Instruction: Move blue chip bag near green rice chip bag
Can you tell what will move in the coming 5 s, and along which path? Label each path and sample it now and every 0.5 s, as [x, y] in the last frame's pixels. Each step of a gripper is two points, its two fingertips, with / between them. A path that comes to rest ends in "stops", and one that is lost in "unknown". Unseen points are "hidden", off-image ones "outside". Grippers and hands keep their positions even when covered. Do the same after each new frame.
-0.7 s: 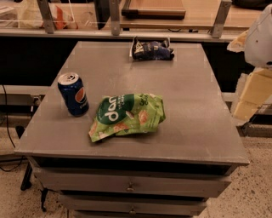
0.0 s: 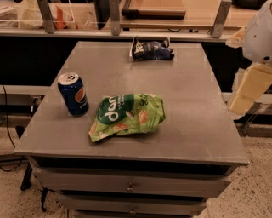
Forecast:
robot gripper: [234, 116]/[227, 43] [212, 93]/[210, 29] [198, 81]/[199, 24] [187, 75]/[192, 23] [176, 69]/[185, 21] [163, 64]/[177, 20] [155, 61]/[172, 22] [148, 60]/[168, 25] [142, 58]/[164, 28] [141, 58]/[161, 32] [145, 57]/[156, 39]

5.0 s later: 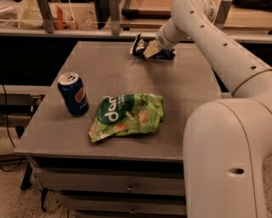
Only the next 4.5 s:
blue chip bag: [153, 49] [152, 47] [150, 44] [146, 43] [140, 50] [138, 59] [137, 66] [137, 74] [139, 85] [139, 86]
robot gripper: [145, 57]/[156, 39] [148, 53]/[154, 43] [150, 47]/[152, 41] [148, 44]/[149, 39] [144, 52]/[145, 46] [144, 59]/[144, 53] [144, 64]/[144, 59] [146, 71]/[143, 61] [147, 81]/[139, 60] [158, 90]/[136, 49]

